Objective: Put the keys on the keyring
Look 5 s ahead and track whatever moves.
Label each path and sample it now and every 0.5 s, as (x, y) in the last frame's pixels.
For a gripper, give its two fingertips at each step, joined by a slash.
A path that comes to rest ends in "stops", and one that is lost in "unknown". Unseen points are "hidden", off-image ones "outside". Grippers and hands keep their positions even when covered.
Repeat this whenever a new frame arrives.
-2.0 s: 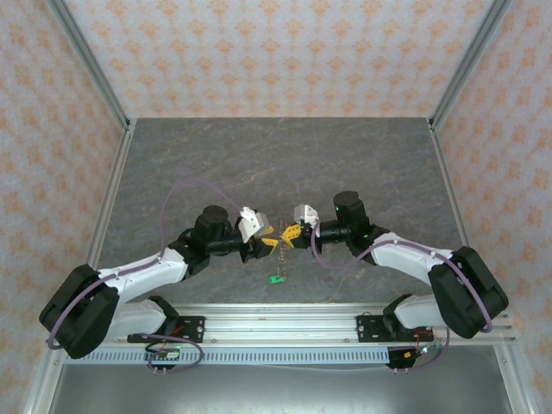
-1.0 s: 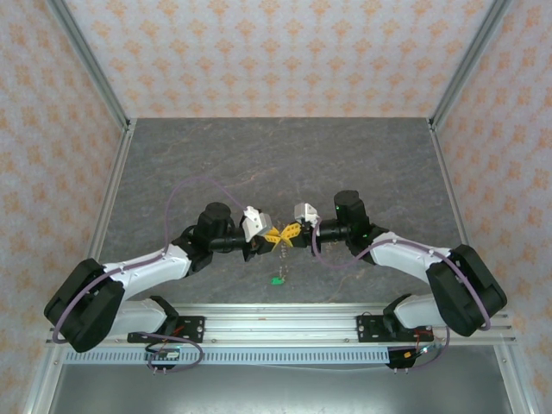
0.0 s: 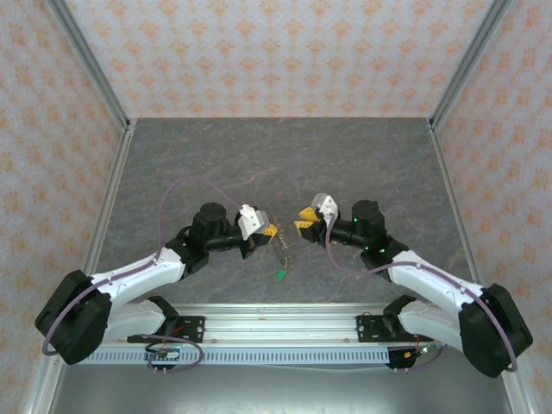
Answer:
key with yellow tag: hidden (334, 241) (332, 246) (329, 248) (325, 243) (319, 238) (317, 235) stops
robot's left gripper: (276, 231)/(276, 231) (268, 229)/(268, 229) (263, 231)/(263, 231) stops
robot's right gripper: (296, 223)/(300, 215) (333, 214)/(343, 215) (329, 239)/(337, 240) (335, 240)/(340, 241) (331, 239)/(335, 239) (326, 240)/(331, 241) (328, 238)/(329, 238) (328, 235)/(329, 235) (326, 240)/(332, 240) (327, 239)/(330, 239) (331, 231)/(331, 231)

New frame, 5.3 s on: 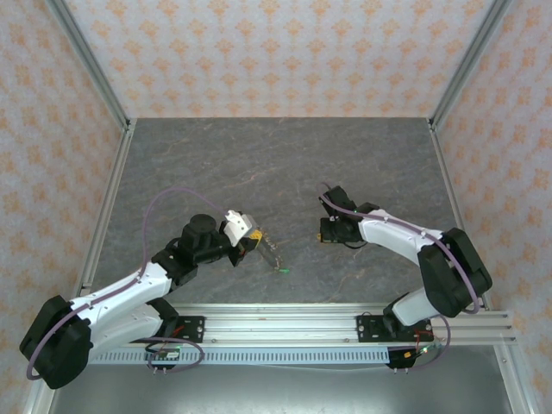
key with yellow tag: (321, 236) (321, 237) (321, 236) (321, 237) (321, 237) (320, 236) (325, 233) (318, 236) (312, 239) (308, 240) (305, 241)
robot's right gripper: (330, 234)/(332, 234) (330, 236)/(336, 236) (331, 235)/(332, 235) (329, 235)/(333, 235) (329, 236)/(332, 236) (329, 235)/(329, 235) (329, 226)/(329, 226) (316, 236)/(316, 236) (310, 232)/(310, 232) (306, 230)/(308, 229) (303, 230)/(309, 230)

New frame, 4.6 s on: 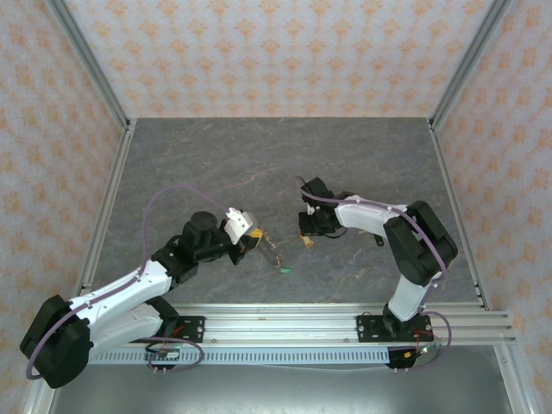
metal key holder with rings: (267, 242) (267, 242) (267, 242) (267, 243) (267, 243) (267, 244) (267, 244) (267, 244) (267, 243) (272, 253) (273, 255)
key with green tag: (285, 270) (285, 270) (285, 270) (284, 270) (284, 270) (284, 271) (284, 271) (284, 271) (274, 271) (281, 283) (280, 284)
key with yellow tag: (307, 241) (305, 241) (304, 241) (303, 241) (299, 241) (300, 240) (300, 240) (302, 239) (307, 235) (295, 246) (288, 248)
robot's left gripper: (262, 234)/(262, 234) (262, 234)/(262, 234) (262, 234)/(262, 234) (262, 235)/(262, 235) (261, 235)/(261, 235) (262, 236)/(262, 236) (262, 236)/(262, 236) (262, 236)/(262, 236) (260, 232)/(260, 232) (269, 243)/(269, 243) (270, 247)/(270, 247)
robot's right gripper: (305, 230)/(308, 230) (303, 230)/(309, 230) (301, 230)/(307, 230) (301, 232)/(306, 232) (303, 231)/(303, 231) (301, 229)/(303, 229) (301, 230)/(304, 230) (303, 229)/(303, 229) (307, 224)/(307, 224) (295, 243)/(295, 243) (286, 244)/(286, 244)

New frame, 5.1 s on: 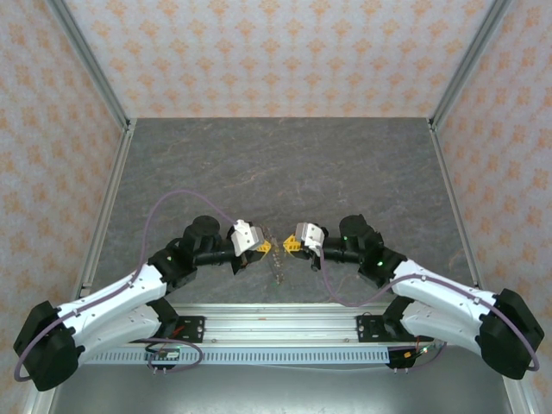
key with green tag: (279, 284) (280, 285) (267, 287) (267, 287) (268, 285) (274, 282) (278, 281) (277, 281) (276, 286) stops
key with yellow tag: (287, 248) (284, 247) (280, 247) (278, 242) (278, 238) (281, 238) (284, 240) (287, 242) (285, 245) stops
robot's right gripper: (285, 244)/(285, 244) (282, 246)/(282, 246) (277, 248)/(277, 248) (273, 244)/(273, 244) (275, 236)/(275, 236) (278, 237)/(279, 235) (282, 241)/(283, 238) (285, 246)/(286, 242) (282, 251)/(282, 248) stops

